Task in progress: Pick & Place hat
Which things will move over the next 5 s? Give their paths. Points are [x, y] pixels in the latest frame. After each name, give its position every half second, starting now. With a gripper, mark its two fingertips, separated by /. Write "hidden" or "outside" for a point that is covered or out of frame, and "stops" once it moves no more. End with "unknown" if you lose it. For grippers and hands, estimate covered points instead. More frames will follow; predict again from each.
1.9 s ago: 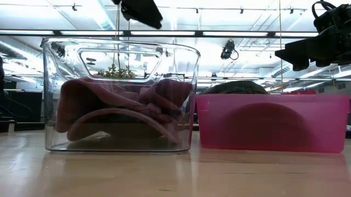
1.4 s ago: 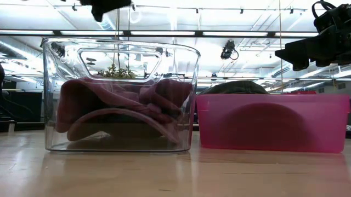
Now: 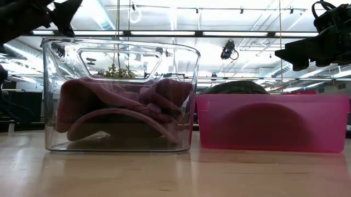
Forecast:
robot's left gripper: outside [90, 10]/outside [93, 51]/[86, 47] stops

